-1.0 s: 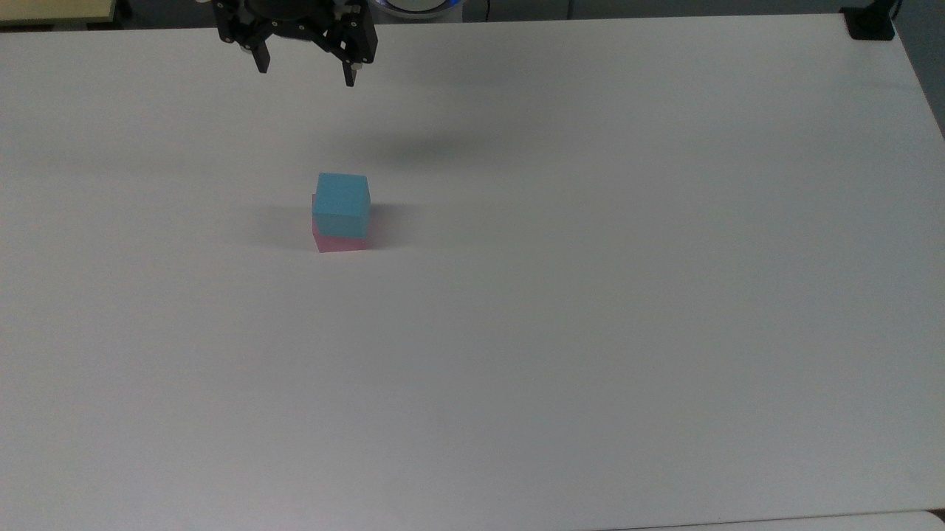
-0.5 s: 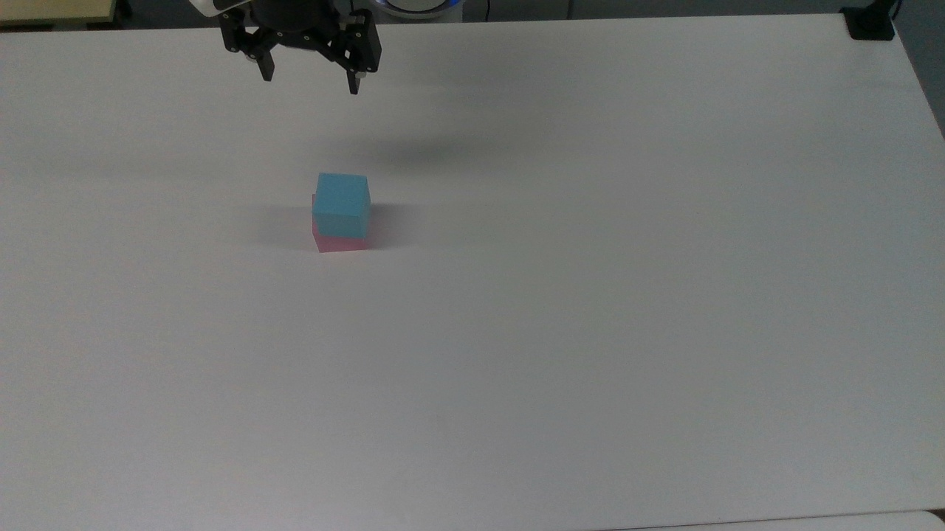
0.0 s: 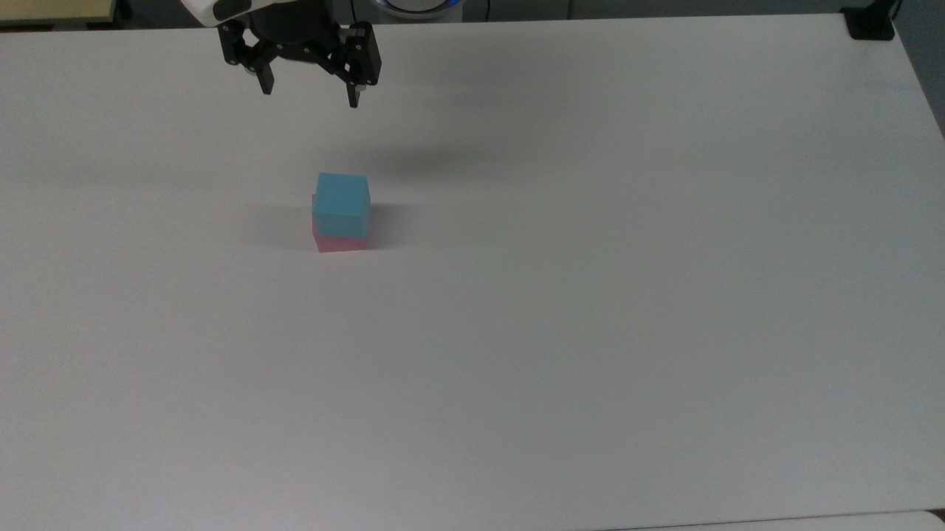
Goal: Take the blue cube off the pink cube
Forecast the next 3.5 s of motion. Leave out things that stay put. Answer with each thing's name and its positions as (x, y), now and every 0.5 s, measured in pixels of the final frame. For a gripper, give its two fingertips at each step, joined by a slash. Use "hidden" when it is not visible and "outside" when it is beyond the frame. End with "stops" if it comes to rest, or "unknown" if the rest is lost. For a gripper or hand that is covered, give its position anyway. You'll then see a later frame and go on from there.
blue cube: (343, 207) (343, 207) (342, 206) (355, 204) (436, 219) (509, 272) (512, 303) (511, 305)
gripper: (274, 92)/(351, 103) (288, 147)/(362, 156) (301, 202)/(368, 211) (327, 212)/(370, 217) (423, 218)/(468, 219) (492, 288)/(534, 290) (486, 309)/(537, 311) (435, 251)/(510, 260)

